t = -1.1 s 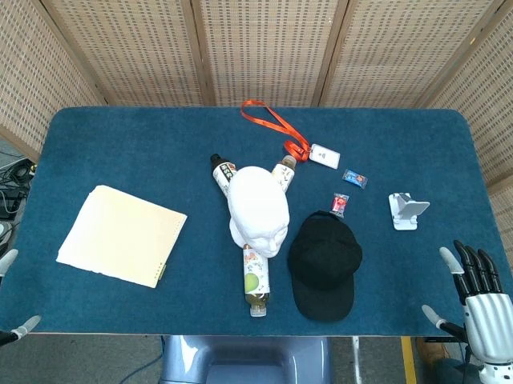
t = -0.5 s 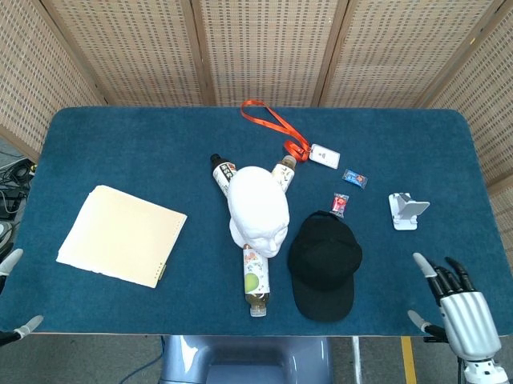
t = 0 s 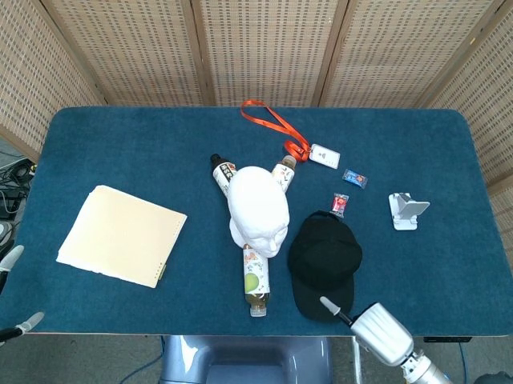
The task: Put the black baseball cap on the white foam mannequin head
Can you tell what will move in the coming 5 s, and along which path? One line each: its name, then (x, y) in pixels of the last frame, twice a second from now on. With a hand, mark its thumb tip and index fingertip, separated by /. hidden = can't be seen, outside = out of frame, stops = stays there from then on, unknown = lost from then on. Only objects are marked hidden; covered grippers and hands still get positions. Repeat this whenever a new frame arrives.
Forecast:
black baseball cap: (324, 266) (324, 265) (324, 264) (323, 261) (328, 234) (328, 224) (326, 218) (331, 203) (341, 184) (344, 156) (313, 128)
red candy packet: (339, 205) (339, 205) (339, 205) (340, 204) (345, 196) hidden (348, 194) hidden hidden (346, 196) (346, 196)
left robot hand: (42, 314)/(22, 247) (45, 312)/(26, 245) (47, 309)/(29, 242) (44, 308)/(24, 240) (41, 307)/(20, 239) (42, 306)/(20, 240) (42, 306)/(19, 239) (40, 307)/(17, 240) (38, 309)/(14, 241) stops
right robot hand: (346, 326)/(322, 298) (321, 320)/(299, 304) (313, 310)/(290, 296) (315, 304)/(293, 290) (331, 272)/(319, 254) (334, 257)/(325, 237) (335, 249)/(331, 235) (349, 225)/(349, 215) (371, 191)/(371, 182) (376, 160)/(376, 150) (346, 133)/(346, 123)

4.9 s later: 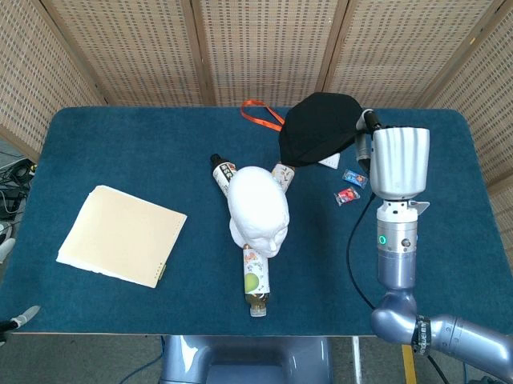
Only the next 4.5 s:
black baseball cap: (324, 130) (269, 123) (261, 138) (261, 167) (266, 197) (265, 208) stops
left robot hand: (38, 307)/(14, 239) (37, 301)/(12, 233) (35, 301)/(10, 233) (40, 302)/(16, 234) (42, 301)/(20, 234) (42, 301)/(20, 234) (43, 302)/(21, 234) (43, 303)/(21, 235) (45, 307)/(25, 239) (47, 313)/(28, 246)
right robot hand: (358, 134)/(358, 124) (297, 129)/(296, 119) (282, 146)/(281, 135) (289, 185)/(287, 174) (290, 225)/(286, 216) (287, 238)/(283, 228) (287, 241)/(278, 226) (305, 249)/(280, 211) (381, 259)/(368, 213) (432, 275)/(440, 218)

